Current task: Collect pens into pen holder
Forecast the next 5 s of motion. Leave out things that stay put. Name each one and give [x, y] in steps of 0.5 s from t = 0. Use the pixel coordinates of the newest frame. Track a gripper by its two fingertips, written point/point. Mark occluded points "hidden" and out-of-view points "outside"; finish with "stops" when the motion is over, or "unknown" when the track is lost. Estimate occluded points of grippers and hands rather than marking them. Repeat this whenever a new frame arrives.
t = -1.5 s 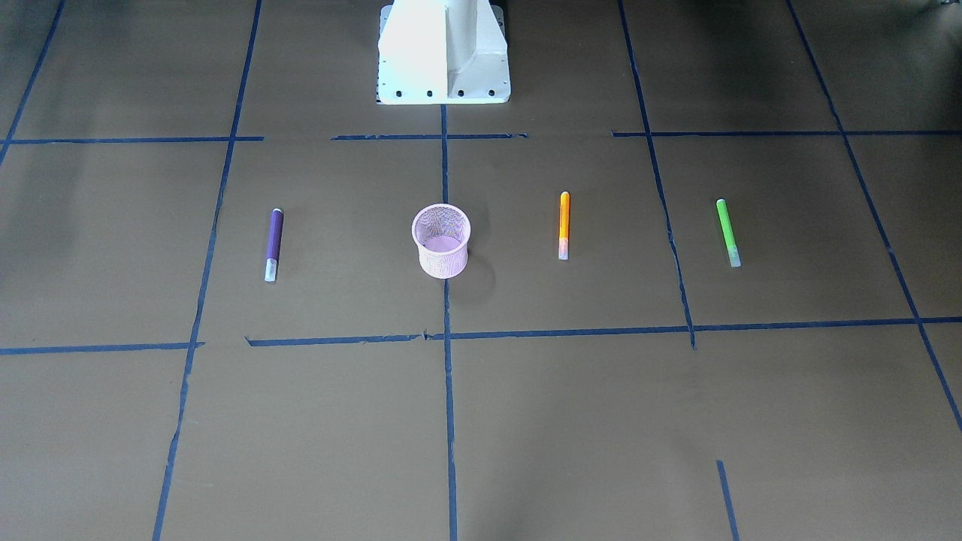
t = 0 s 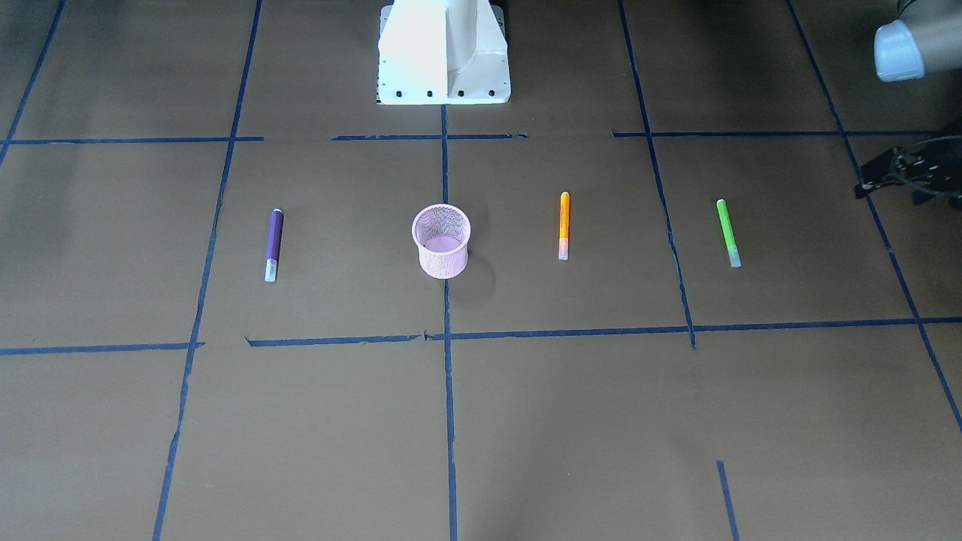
green highlighter pen: [727, 233] [727, 233] [727, 233] [727, 233] [727, 233] [728, 233] [730, 233] [682, 227] [607, 217] [539, 211] [491, 215]
robot's left gripper: [911, 200]/[858, 194] [818, 226]/[768, 219] [769, 234]/[722, 228] [762, 247]/[717, 243] [753, 248]/[714, 245] [738, 248]/[721, 247] [734, 248]/[724, 247] [714, 244]/[705, 242] [630, 227]/[620, 223] [530, 221]/[519, 215] [455, 203]/[444, 198]

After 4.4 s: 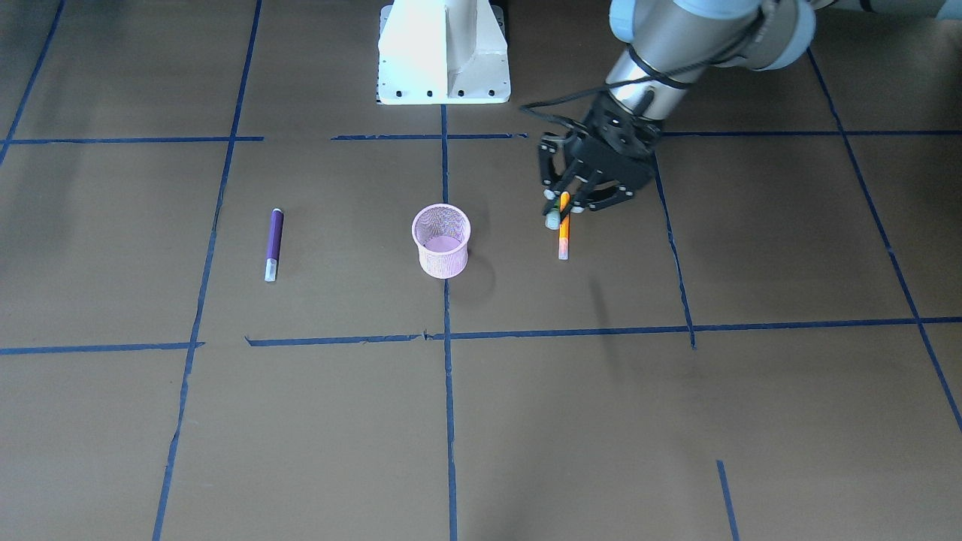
green highlighter pen: [553, 210] [505, 214] [457, 217] [443, 223] [446, 231] stops
robot's left gripper: [558, 219]/[547, 213] [467, 207]/[456, 202] [444, 214]/[433, 210] [453, 232]/[437, 227] [466, 218]/[411, 198] [492, 195]/[432, 166] [506, 191]/[447, 162] [506, 190]/[447, 161] [507, 190]/[448, 161] [509, 191]/[450, 164] [531, 199]/[472, 179]

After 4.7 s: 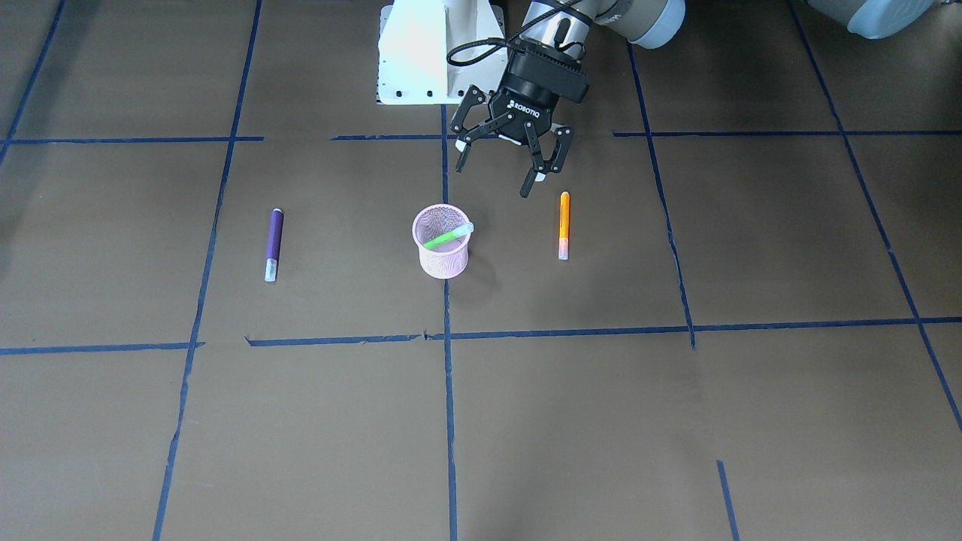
yellow highlighter pen: hidden hidden hidden hidden hidden [45, 233] [180, 243] [268, 229] [355, 214] [419, 207] [427, 221]
robot's left gripper: [517, 195]/[458, 171] [538, 202]/[479, 185] [548, 201]/[488, 184] [548, 197]/[487, 179] [557, 201]/[497, 184] [578, 207]/[520, 193] [606, 214]/[552, 199] [638, 217]/[584, 202] [649, 220]/[595, 206] stops
robot's right gripper: outside outside outside outside outside [36, 254]/[26, 259] [179, 247]/[169, 253] [327, 229]/[316, 234] [416, 189]/[405, 192] [424, 204]/[412, 206] [448, 191]/[400, 201]

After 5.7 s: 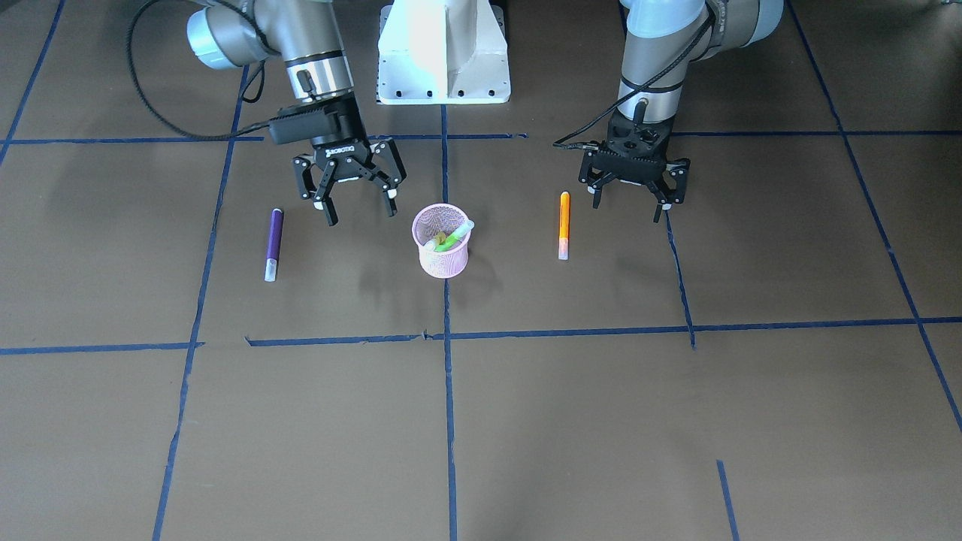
orange highlighter pen: [564, 225] [564, 225] [564, 225] [564, 225] [564, 225] [564, 225] [565, 225] [564, 224] [556, 218] [547, 212] [510, 214]
robot's left gripper: [652, 219]/[597, 206] [639, 222]/[586, 213] [618, 227]/[568, 217] [601, 235]/[551, 229] [594, 243]/[551, 241] [587, 236]/[549, 234] [582, 234]/[552, 232] [573, 234]/[562, 233] [566, 232]/[557, 231] [548, 217]/[537, 215] [496, 194]/[484, 191]
robot's right gripper: [395, 215]/[340, 224] [340, 235]/[286, 242] [271, 234]/[217, 240] [173, 214]/[121, 220] [153, 213]/[102, 217] [153, 214]/[101, 218] [153, 214]/[101, 218] [152, 213]/[101, 217] [149, 212]/[97, 216] stops

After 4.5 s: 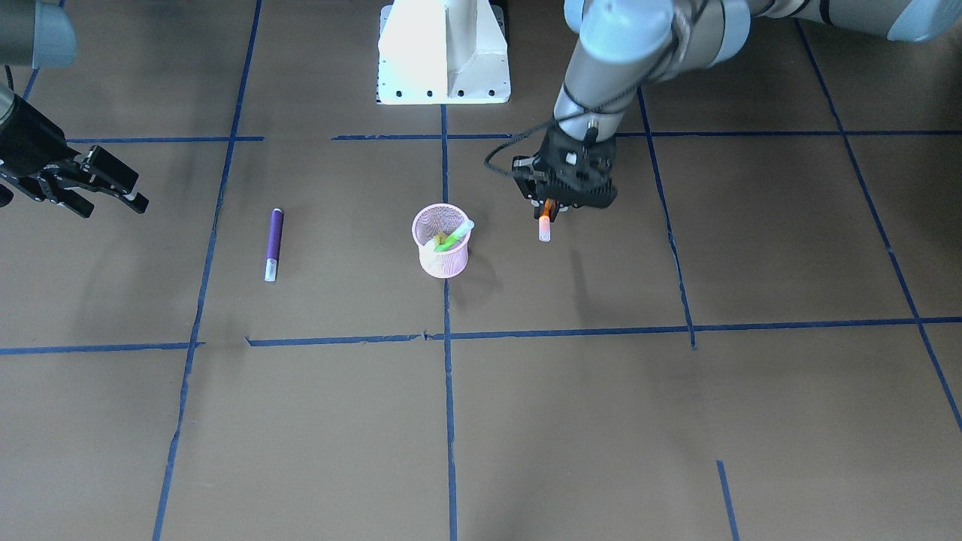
orange highlighter pen: [547, 212] [508, 214] [469, 217] [452, 223] [446, 230] [441, 238] stops
robot's left gripper: [547, 216]/[537, 214] [493, 193]/[481, 190] [457, 201]/[446, 198] [448, 229]/[436, 227] [461, 234]/[448, 232] [470, 209]/[425, 199] [497, 176]/[439, 157] [570, 199]/[517, 187] [636, 191]/[582, 185] [653, 184]/[599, 180] [655, 184]/[600, 180]
robot's right gripper: [145, 209]/[94, 214] [145, 208]/[94, 213] [144, 209]/[93, 214] [144, 209]/[92, 214] [144, 209]/[92, 214] [156, 210]/[104, 215] [241, 219]/[190, 222] [301, 217]/[250, 214] [297, 244]/[250, 243] [287, 262]/[247, 263] [293, 252]/[258, 253]

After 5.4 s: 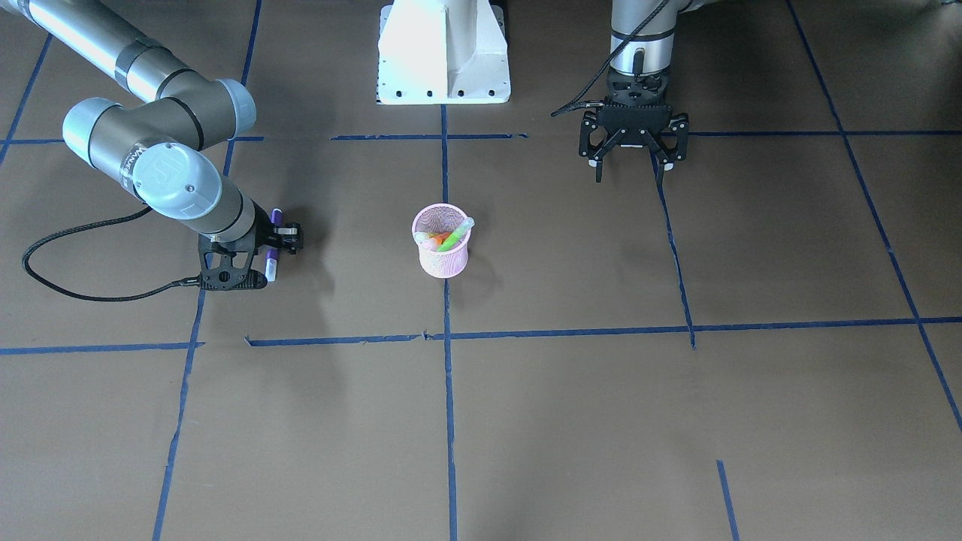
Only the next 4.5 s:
purple highlighter pen: [274, 245] [283, 239] [292, 233] [300, 227] [342, 211] [384, 195] [414, 187] [417, 198] [419, 208] [428, 224]
robot's right gripper: [295, 250]/[261, 251] [289, 250]/[267, 251] [284, 251]/[274, 251] [308, 232]/[298, 232] [377, 200]/[367, 200] [416, 189]/[405, 190] [421, 192]/[410, 193] [424, 201]/[412, 202] [428, 210]/[416, 210] [457, 196]/[404, 199]

